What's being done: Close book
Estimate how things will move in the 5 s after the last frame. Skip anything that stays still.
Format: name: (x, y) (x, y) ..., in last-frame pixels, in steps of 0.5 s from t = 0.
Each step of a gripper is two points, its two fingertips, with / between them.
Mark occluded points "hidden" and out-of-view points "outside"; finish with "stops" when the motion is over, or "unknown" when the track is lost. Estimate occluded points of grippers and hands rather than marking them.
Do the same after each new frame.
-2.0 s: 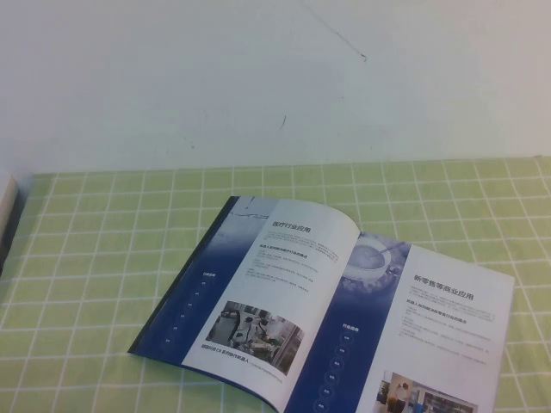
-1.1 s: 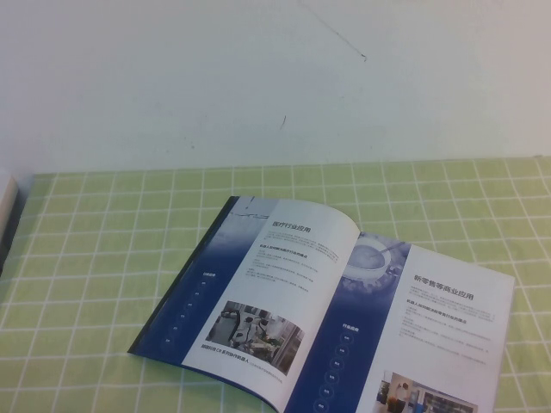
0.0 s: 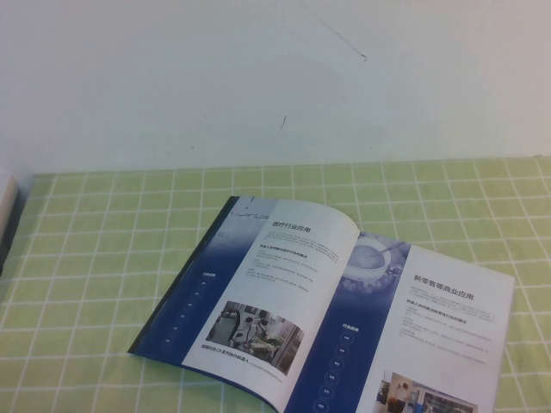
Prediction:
robot's left gripper: outside outside outside outside outside outside outside outside outside (19, 281)/(20, 281) (104, 245)/(104, 245)
robot's right gripper: outside outside outside outside outside outside outside outside outside outside (445, 340)/(445, 340)

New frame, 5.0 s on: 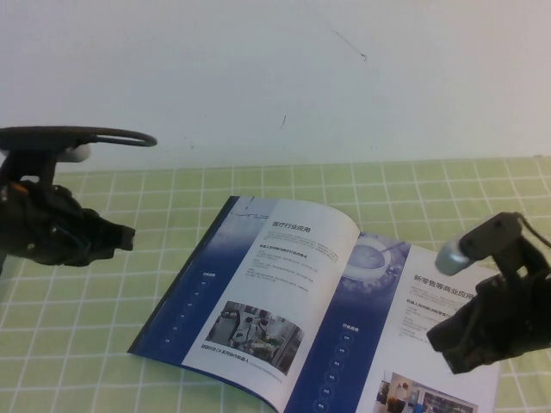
book with dark blue cover: (334, 318) (332, 318) (332, 318) (376, 319) (407, 327) (416, 335) stops
robot's left gripper: (104, 245)/(104, 245) (157, 257)/(157, 257) (160, 278)/(160, 278) (247, 310)/(247, 310) (293, 245)/(293, 245) (181, 190)/(181, 190) (131, 263)/(131, 263) (107, 302)/(107, 302) (111, 335)/(111, 335) (87, 411)/(87, 411) outside
robot's right gripper: (445, 340)/(445, 340) (443, 391)/(443, 391) (443, 392)/(443, 392) (443, 390)/(443, 390) (484, 321)/(484, 321) outside outside outside outside stops

